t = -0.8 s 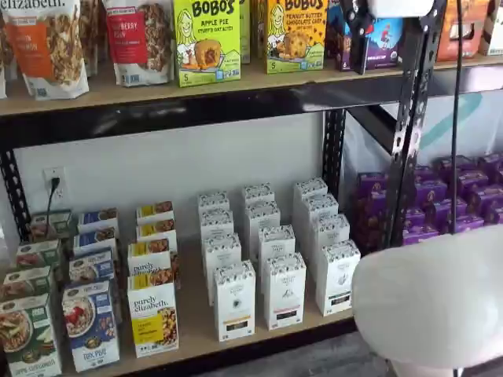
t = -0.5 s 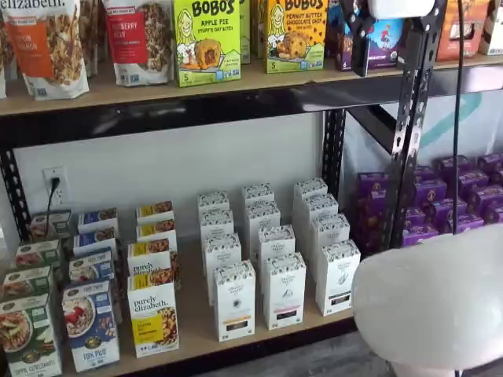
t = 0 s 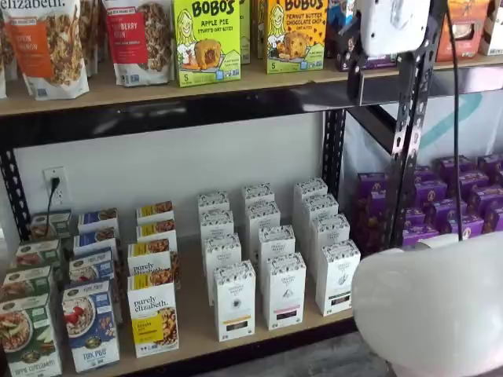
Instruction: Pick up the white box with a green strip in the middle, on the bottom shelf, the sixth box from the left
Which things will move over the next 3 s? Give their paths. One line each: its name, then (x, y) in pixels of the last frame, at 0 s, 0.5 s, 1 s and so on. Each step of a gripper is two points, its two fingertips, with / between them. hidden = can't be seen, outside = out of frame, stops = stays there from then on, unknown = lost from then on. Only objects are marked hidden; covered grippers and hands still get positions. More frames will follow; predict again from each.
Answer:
black two-finger robot gripper: (356, 105)/(405, 100) (347, 167)/(395, 159) (344, 232)/(386, 221) (324, 273)/(365, 264) (314, 287)/(354, 279) (314, 287)/(354, 279) (321, 279)/(360, 270)

